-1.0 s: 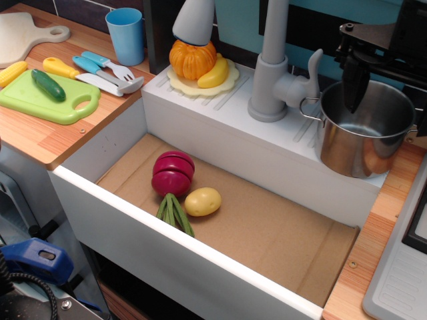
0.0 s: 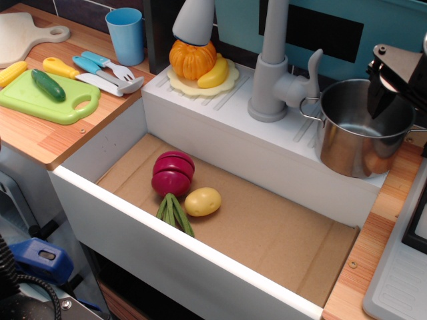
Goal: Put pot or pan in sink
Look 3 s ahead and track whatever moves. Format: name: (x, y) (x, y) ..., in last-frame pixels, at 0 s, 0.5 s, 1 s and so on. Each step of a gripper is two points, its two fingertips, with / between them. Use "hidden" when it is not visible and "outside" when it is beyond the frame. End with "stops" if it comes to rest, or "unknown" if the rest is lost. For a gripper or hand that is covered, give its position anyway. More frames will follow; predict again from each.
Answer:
stainless steel pot: (364, 128) (364, 128) (364, 128) (359, 130) (332, 140) (326, 157) (289, 177)
black robot gripper: (373, 118)/(426, 151) (376, 133)/(423, 168) (362, 135)/(404, 171) (367, 149)/(393, 172) (364, 162)/(374, 175) (363, 184)/(373, 197) (326, 201)/(336, 213)

